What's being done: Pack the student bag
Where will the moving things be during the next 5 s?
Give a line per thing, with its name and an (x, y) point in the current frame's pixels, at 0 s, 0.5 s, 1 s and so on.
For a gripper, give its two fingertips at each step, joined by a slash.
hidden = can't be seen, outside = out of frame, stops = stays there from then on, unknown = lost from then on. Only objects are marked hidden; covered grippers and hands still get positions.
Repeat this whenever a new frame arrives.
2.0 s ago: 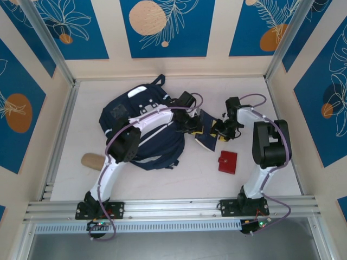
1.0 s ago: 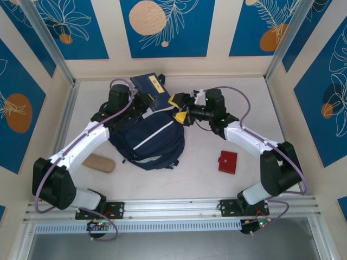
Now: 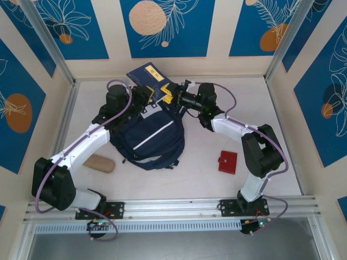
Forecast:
dark blue book with yellow label: (151, 82) (176, 80) (209, 90) (214, 97) (217, 101) (213, 107) (192, 121) hidden hidden hidden hidden
navy backpack: (145, 126) (145, 126) (145, 126) (145, 126) (146, 123) (148, 120) (152, 116) (154, 116) stops
left gripper: (153, 92)/(151, 95) (155, 97)/(151, 107) (174, 125)/(169, 135) (176, 139)/(170, 145) (173, 133)/(168, 137) (171, 123)/(167, 125) (173, 112)/(170, 114) (173, 110)/(170, 111) (172, 107)/(168, 109) (183, 101)/(180, 107) (156, 104)/(151, 113)
right gripper: (161, 88)/(163, 97) (183, 88)/(185, 93) (212, 99)/(213, 102) (216, 105)/(217, 109) (218, 109)/(220, 112) (216, 115)/(218, 118) (198, 126)/(199, 129) (172, 118)/(173, 121) (170, 121)/(172, 129) (190, 125)/(193, 130) (162, 140)/(161, 152)

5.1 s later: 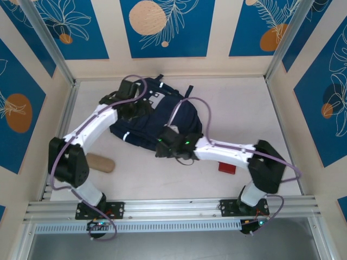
navy backpack: (157, 115) (157, 115) (157, 115) (157, 115) (156, 115) (155, 115) (151, 115) (140, 114) (137, 113) (141, 114) (161, 118)
left gripper: (151, 105)/(147, 114) (132, 120)/(128, 130) (134, 132)/(125, 143) (136, 136)/(128, 150) (139, 141)/(136, 154) (143, 140)/(139, 147) (141, 139)/(139, 142) (126, 136)/(123, 139) (127, 138)/(125, 141) (127, 140)/(125, 143) (134, 135)/(133, 138)
right gripper: (157, 142)/(156, 155) (136, 144)/(137, 149) (132, 139)/(132, 147) (130, 136)/(130, 145) (132, 136)/(132, 143) (142, 133)/(142, 138) (160, 131)/(161, 136) (146, 142)/(149, 150) (137, 142)/(140, 148) (163, 144)/(165, 149) (170, 154)/(174, 164)

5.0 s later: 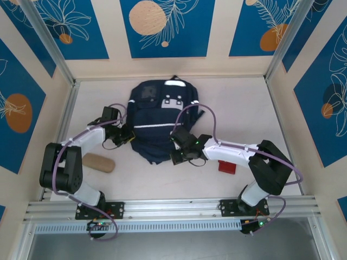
navy backpack: (161, 118) (171, 116) (172, 116) (173, 115) (174, 115) (175, 114) (175, 114) (174, 113) (171, 113) stops
left gripper: (134, 135)/(133, 138) (139, 131)/(130, 142) (143, 139)/(140, 142) (154, 133)/(151, 138) (165, 127)/(161, 135) (176, 121)/(171, 131) (183, 129)/(178, 135) (187, 134)/(183, 138) (181, 132)/(177, 135) stops
right gripper: (170, 154)/(174, 164) (155, 147)/(158, 155) (159, 148)/(162, 157) (176, 138)/(178, 146) (194, 129)/(195, 136) (211, 120)/(211, 126) (213, 118)/(214, 124) (212, 115)/(214, 122) (199, 110)/(205, 115) (196, 107)/(200, 113) (196, 106)/(197, 113)

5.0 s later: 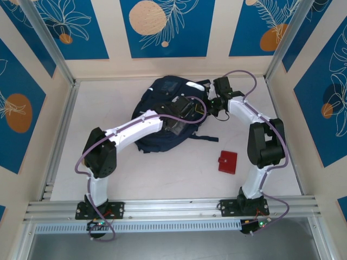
navy backpack: (171, 113) (172, 113) (175, 114) (182, 114) (182, 114) (182, 114) (182, 114) (181, 114) (180, 114) (179, 114) (177, 114)
left gripper: (181, 133)/(177, 135) (180, 131)/(177, 134) (184, 122)/(179, 131) (186, 123)/(180, 131) (187, 130)/(181, 135) (185, 125)/(179, 130) (185, 125)/(180, 129) (184, 125)/(180, 129) (183, 125)/(180, 128) (182, 125)/(179, 128) (179, 126)/(177, 129)
right gripper: (196, 106)/(197, 113) (194, 113)/(194, 117) (189, 125)/(190, 128) (209, 115)/(209, 118) (209, 115)/(210, 118) (201, 122)/(202, 125) (183, 130)/(184, 134) (186, 124)/(189, 130) (189, 118)/(193, 125) (191, 112)/(198, 121) (191, 114)/(195, 120)

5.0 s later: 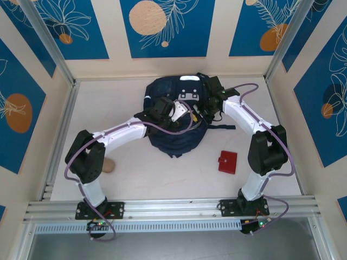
left gripper: (179, 126)/(177, 129) (179, 127)/(173, 136) (181, 136)/(178, 144) (183, 133)/(182, 139) (181, 133)/(180, 137) (171, 135)/(170, 138) (160, 134)/(158, 136) (154, 133)/(152, 136) (161, 134)/(160, 139) (164, 134)/(163, 139) (166, 133)/(165, 138)

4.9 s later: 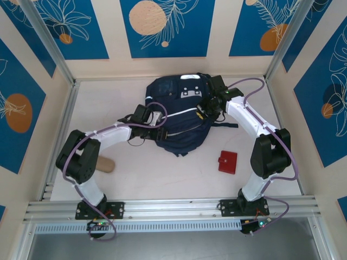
tan glasses case: (98, 162) (98, 162) (98, 162) (98, 162) (98, 162) (98, 162) (98, 162) (99, 161) (100, 160) (110, 152) (139, 138)
left gripper: (167, 133)/(166, 138) (164, 134)/(163, 138) (159, 134)/(157, 137) (155, 131)/(153, 134) (152, 126)/(150, 131) (132, 139)/(116, 150) (114, 153)/(85, 169) (114, 154)/(90, 169) (115, 154)/(96, 168) (123, 149)/(107, 160) (146, 138)/(145, 146)
right gripper: (197, 113)/(200, 118) (197, 113)/(200, 118) (198, 112)/(202, 118) (200, 113)/(204, 119) (201, 115)/(207, 121) (191, 115)/(195, 121) (182, 115)/(186, 121) (189, 115)/(197, 123) (195, 114)/(209, 125) (195, 115)/(201, 120) (190, 105)/(194, 109)

